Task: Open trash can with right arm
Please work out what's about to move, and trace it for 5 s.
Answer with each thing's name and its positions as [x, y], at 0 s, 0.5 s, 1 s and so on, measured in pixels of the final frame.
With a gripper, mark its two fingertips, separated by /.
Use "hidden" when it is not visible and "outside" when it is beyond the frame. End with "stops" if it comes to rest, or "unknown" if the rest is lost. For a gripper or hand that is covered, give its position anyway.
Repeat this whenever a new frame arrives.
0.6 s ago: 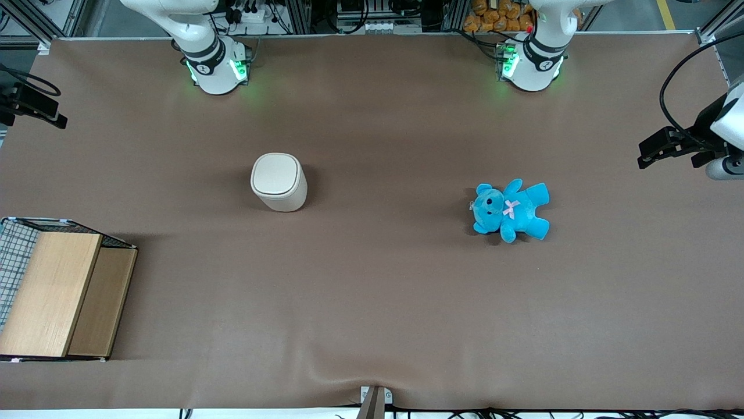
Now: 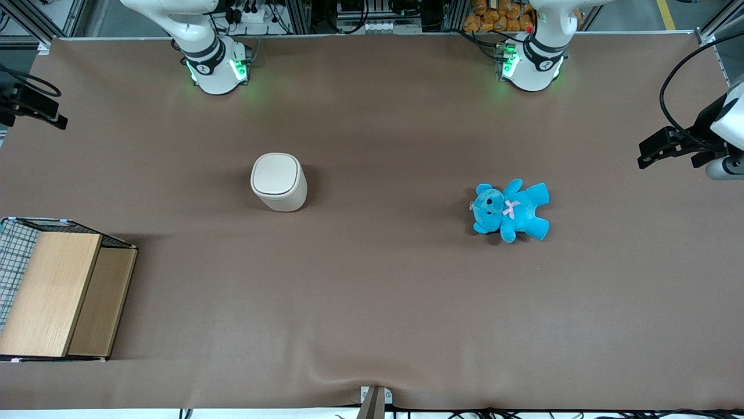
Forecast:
gripper: [18, 123]/[66, 125] [70, 130]/[116, 129] [142, 141]/[173, 140] [208, 157]/[209, 157] [239, 164]/[239, 164] [252, 171]/[252, 171] [261, 169]/[262, 169] [264, 169]/[264, 169] [264, 168]/[264, 168] [236, 161]/[236, 161] [160, 181]/[165, 182]

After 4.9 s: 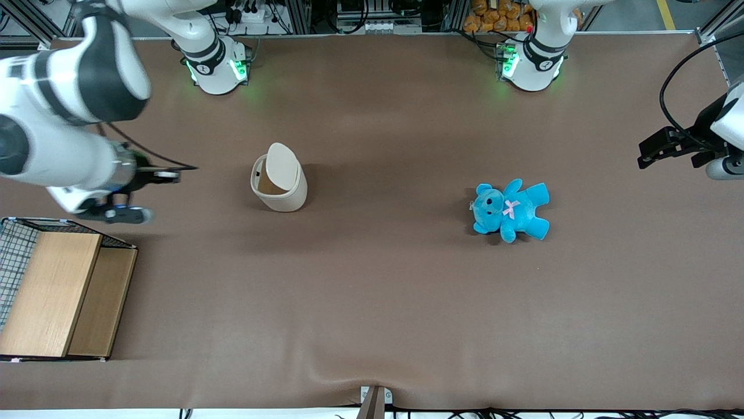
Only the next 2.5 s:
gripper: [171, 179]/[173, 179] [85, 190]/[117, 191] [28, 173]/[74, 173] [0, 133]/[50, 135] outside/[44, 130] outside/[44, 130]

